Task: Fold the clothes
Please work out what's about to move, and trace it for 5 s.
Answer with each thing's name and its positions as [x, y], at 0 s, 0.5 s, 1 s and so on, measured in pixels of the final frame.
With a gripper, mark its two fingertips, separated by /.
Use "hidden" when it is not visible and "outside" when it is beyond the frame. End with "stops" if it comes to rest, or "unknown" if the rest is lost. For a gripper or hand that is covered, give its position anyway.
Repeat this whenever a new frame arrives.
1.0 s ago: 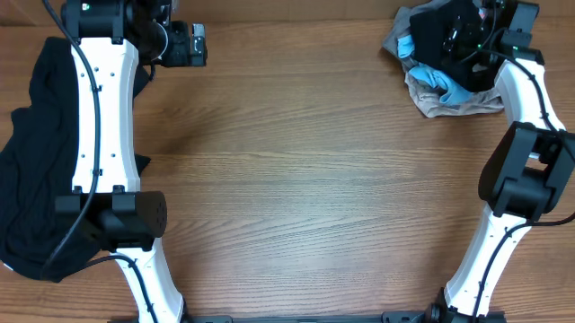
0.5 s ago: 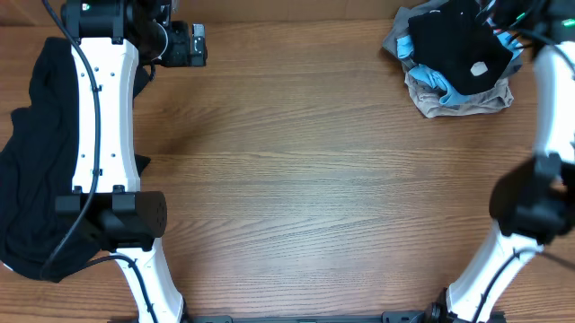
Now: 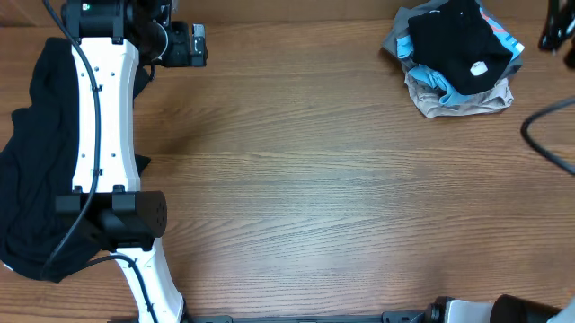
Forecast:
robot's left gripper: [159, 57]/[206, 53] [159, 57]/[206, 53] [159, 57]/[206, 53] [159, 57]/[206, 53] [159, 57]/[206, 54] [159, 57]/[206, 54] [159, 57]/[206, 54] [159, 57]/[206, 54] [138, 35]/[191, 33] [121, 118]/[180, 118] [150, 169]/[202, 174]
robot's right gripper: outside [525, 34]/outside [462, 41]/[533, 31] [428, 146]/[484, 138] [413, 178]/[462, 172] [414, 183]/[462, 180] stops

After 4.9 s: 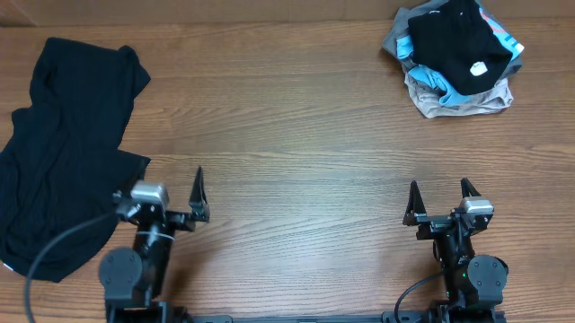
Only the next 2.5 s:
robot's left gripper: [145, 162]/[199, 167] [160, 183]/[208, 188] [163, 187]/[210, 192] stops

